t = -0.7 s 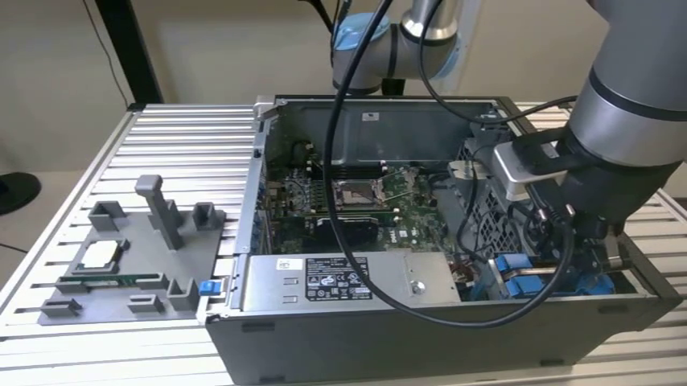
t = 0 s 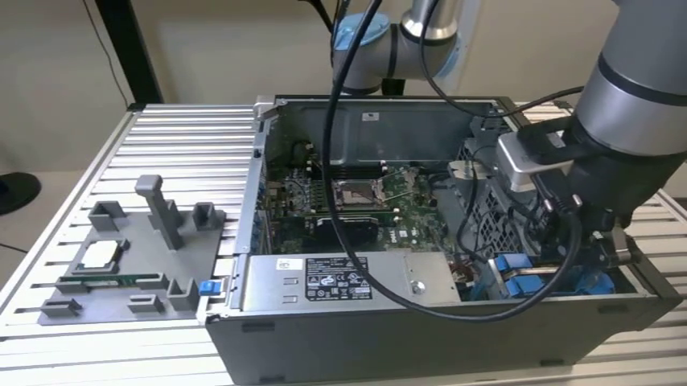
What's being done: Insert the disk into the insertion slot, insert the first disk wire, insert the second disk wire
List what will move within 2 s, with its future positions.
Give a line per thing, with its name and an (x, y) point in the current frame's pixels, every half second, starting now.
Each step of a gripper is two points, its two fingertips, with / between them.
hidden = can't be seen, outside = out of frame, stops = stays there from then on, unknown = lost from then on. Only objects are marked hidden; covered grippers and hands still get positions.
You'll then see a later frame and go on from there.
gripper: (538, 209)/(576, 276) (546, 195)/(588, 263) (553, 184)/(596, 253) stops

